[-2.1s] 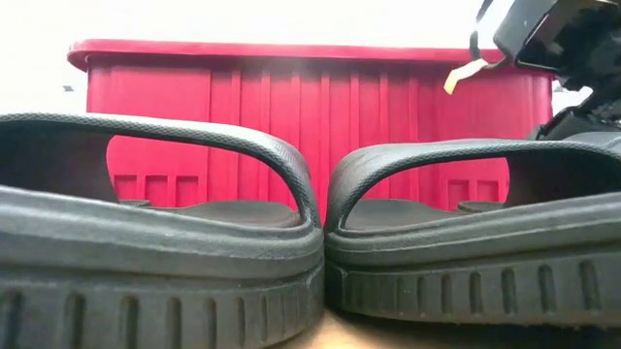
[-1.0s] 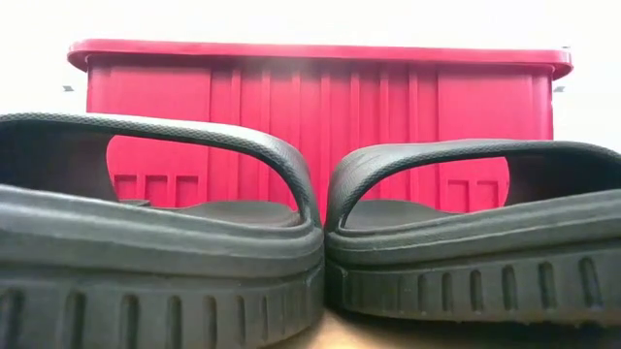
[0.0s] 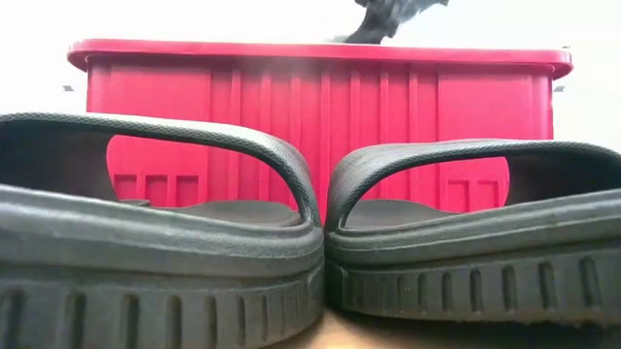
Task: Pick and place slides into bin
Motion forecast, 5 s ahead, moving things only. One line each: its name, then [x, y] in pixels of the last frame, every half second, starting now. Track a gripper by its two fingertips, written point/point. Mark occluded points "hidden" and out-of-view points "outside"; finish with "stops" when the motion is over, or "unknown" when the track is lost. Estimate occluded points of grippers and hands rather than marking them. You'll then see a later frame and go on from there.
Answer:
robot's right gripper: [341, 43]/[341, 44] [322, 111]/[322, 112] [308, 145]/[308, 145] [318, 170]/[318, 170] [322, 176]/[321, 177] [311, 176]/[307, 176] [310, 171]/[306, 171] [317, 146]/[317, 146] [324, 150]/[324, 150] [310, 166]/[310, 167] [310, 164]/[308, 166]

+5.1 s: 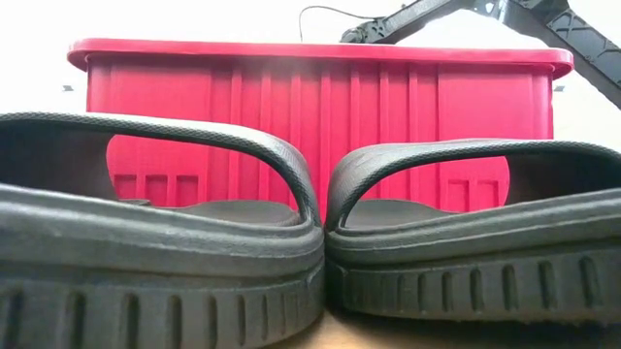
robot's right gripper: [312, 165]/[307, 167] [304, 169]/[298, 169] [308, 151]/[303, 155] [303, 150]/[303, 150] [299, 192]/[299, 192] [299, 193]/[299, 193] [286, 176]/[286, 176] [278, 98]/[279, 99] [312, 128]/[312, 137] [312, 158]/[310, 167] [324, 166]/[321, 176]

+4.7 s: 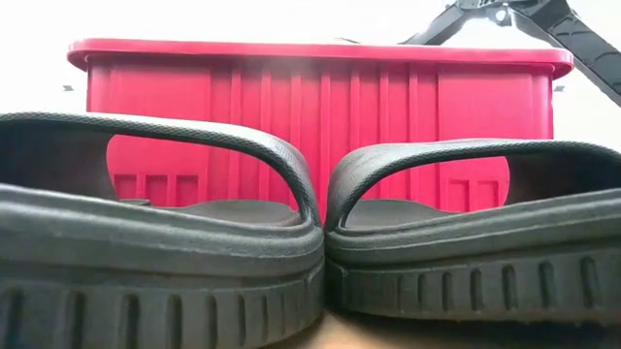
robot's left gripper: outside outside outside outside outside [237, 5]/[237, 5] [277, 120]/[277, 120] [262, 156]/[262, 156] [257, 191]/[257, 191] [276, 194]/[276, 194] [256, 162]/[256, 162]
robot's right gripper: [319, 161]/[318, 170] [325, 163]/[322, 174] [319, 155]/[318, 161] [275, 130]/[275, 130] [273, 124]/[273, 124] outside outside outside outside outside outside

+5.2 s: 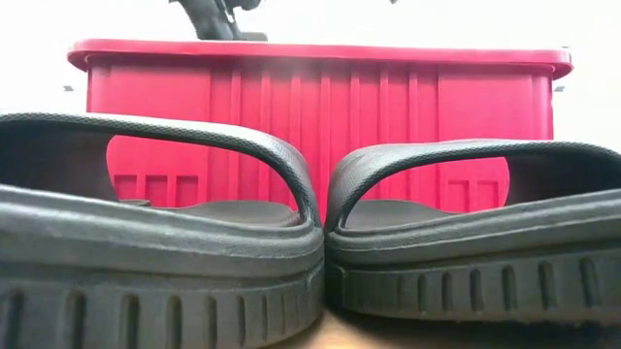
black slide with ridged sole: [475, 233] [475, 233] [475, 233] [475, 233] [475, 233] [475, 233] [475, 233] [480, 238] [477, 39] hidden [254, 9]
robot's left gripper: [261, 101]/[261, 100] outside outside outside outside [408, 91]/[406, 23] [389, 149]/[383, 93] [401, 159]/[397, 123] outside outside outside

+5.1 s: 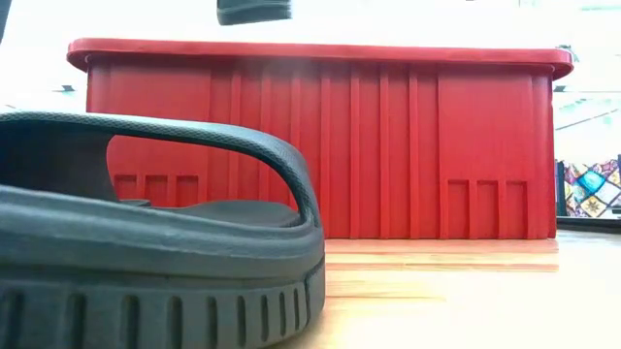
black slide with ridged sole: [254, 9] [312, 31] hidden hidden hidden hidden hidden hidden hidden hidden hidden
robot's left gripper: outside outside [237, 65]/[237, 65] [209, 133]/[209, 133] [223, 162]/[223, 162] [234, 177]/[234, 177] [240, 176]/[240, 176] [241, 177]/[240, 176] [246, 181]/[238, 178] [266, 50]/[259, 42] outside

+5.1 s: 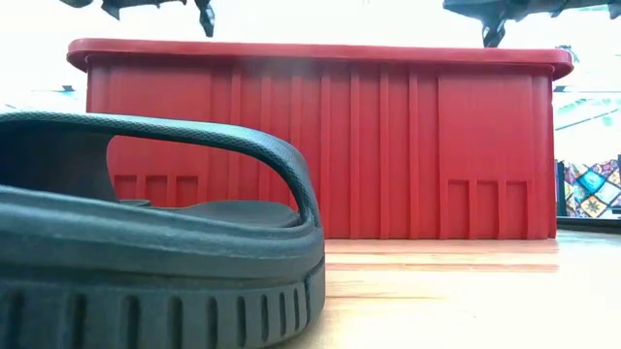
black slide with ridged sole: [160, 235] [160, 235] [160, 235] [160, 235] [160, 235] [160, 235] [161, 236] hidden hidden hidden [437, 27]
robot's right gripper: outside outside outside outside outside [214, 46]/[218, 95] [230, 136]/[241, 186] [249, 110]/[249, 114] outside outside [434, 64]/[434, 64]

